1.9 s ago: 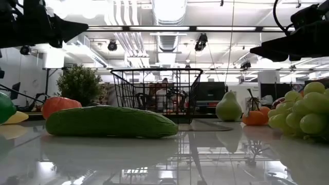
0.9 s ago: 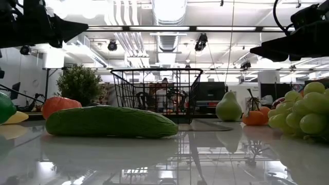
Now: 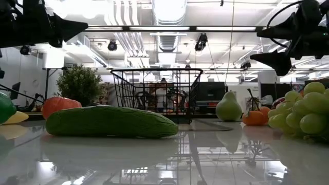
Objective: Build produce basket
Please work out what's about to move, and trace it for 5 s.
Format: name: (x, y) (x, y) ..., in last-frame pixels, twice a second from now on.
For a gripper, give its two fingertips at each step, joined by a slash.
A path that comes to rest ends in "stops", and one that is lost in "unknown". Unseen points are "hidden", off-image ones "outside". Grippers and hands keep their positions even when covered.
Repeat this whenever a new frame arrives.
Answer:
robot's left gripper: (90, 31)/(90, 31) (86, 17)/(86, 17) outside outside outside outside (121, 61)/(121, 61) (86, 39)/(86, 39) outside outside (49, 30)/(49, 30)
robot's right gripper: (255, 46)/(251, 63) (254, 45)/(250, 62) (256, 33)/(248, 48) outside/(254, 14) (274, 2)/(252, 18) (274, 2)/(252, 18) outside/(251, 19) outside/(251, 20) (274, 3)/(251, 24) stops

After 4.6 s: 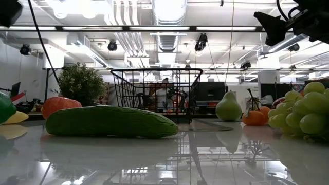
green cucumber: (112, 122) (112, 122) (112, 122) (112, 122) (112, 122) (119, 109) (146, 47) (161, 51) (164, 68) (161, 80) (160, 86)
robot's left gripper: outside (74, 34)/(74, 34) (102, 69)/(98, 63) (108, 92)/(94, 86) (109, 109)/(96, 109) (106, 109)/(99, 109) (137, 38)/(132, 33) (160, 46)/(158, 46) (157, 64)/(157, 65) (154, 78)/(154, 79) (155, 81)/(156, 82)

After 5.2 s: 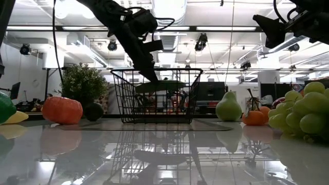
green cucumber: (160, 86) (160, 115) stops
green pear: (229, 107) (229, 107) (229, 107) (229, 107) (229, 107) (229, 107) (229, 107) (229, 107) (228, 95) (219, 71) (186, 45)
robot's left gripper: (155, 80)/(156, 82) (155, 80)/(156, 82) (161, 36)/(161, 34) outside outside outside outside outside outside outside outside
robot's right gripper: (272, 6)/(250, 27) (272, 6)/(250, 27) (265, 17)/(247, 38) (258, 30)/(243, 52) (233, 47)/(239, 62) (221, 70)/(235, 75) (218, 90)/(232, 92) (220, 97)/(231, 98) (222, 95)/(228, 95) (214, 57)/(219, 58) (183, 31)/(186, 34)

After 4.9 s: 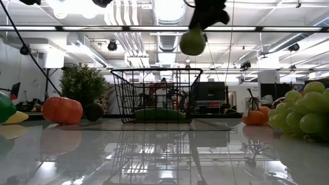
green pear: (193, 41) (160, 61) (151, 84) (150, 97) (150, 104) (152, 106) stops
robot's right gripper: (189, 30)/(193, 33) (158, 49)/(162, 51) (146, 71)/(151, 71) (145, 88)/(150, 88) (145, 91)/(150, 90) (145, 88)/(153, 87) (164, 41)/(169, 45) (209, 22)/(212, 33) (244, 77)/(248, 79) (242, 93)/(248, 92) (247, 96)/(247, 96)

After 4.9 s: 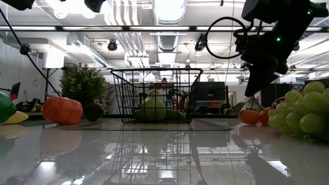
pair of tangerines on a stem: (254, 114) (251, 106) (232, 62) (203, 40) (171, 56) (157, 79) (150, 98) (149, 100) hidden hidden hidden
robot's right gripper: (247, 96)/(248, 96) (244, 91)/(244, 91) (231, 48)/(231, 48) (203, 18)/(203, 18) (170, 40)/(170, 40) (151, 71)/(152, 71) (148, 87)/(148, 87) (147, 87)/(147, 87) (148, 82)/(152, 82) (164, 43)/(166, 44) (191, 13)/(191, 16)

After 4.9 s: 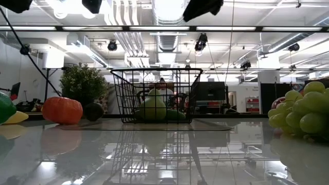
ribbed red tomato: (62, 110) (62, 110) (62, 110) (62, 110) (62, 110) (66, 105) (72, 95) (79, 85) (93, 102) (93, 108) (92, 110)
robot's left gripper: outside (107, 36)/(109, 22) (70, 68)/(78, 62) (59, 70)/(72, 67) (59, 92)/(76, 92) (59, 100)/(76, 102) (60, 103)/(75, 105) (73, 85)/(87, 83) (94, 36)/(103, 22) (88, 63)/(95, 55) (84, 90)/(94, 91)
robot's right gripper: (185, 18)/(185, 20) (219, 16)/(217, 19) (229, 11)/(225, 14) (234, 9)/(227, 17) (237, 5)/(225, 20) (237, 5)/(225, 21) (237, 5)/(225, 21) (237, 4)/(224, 20) (234, 1)/(222, 16) stops

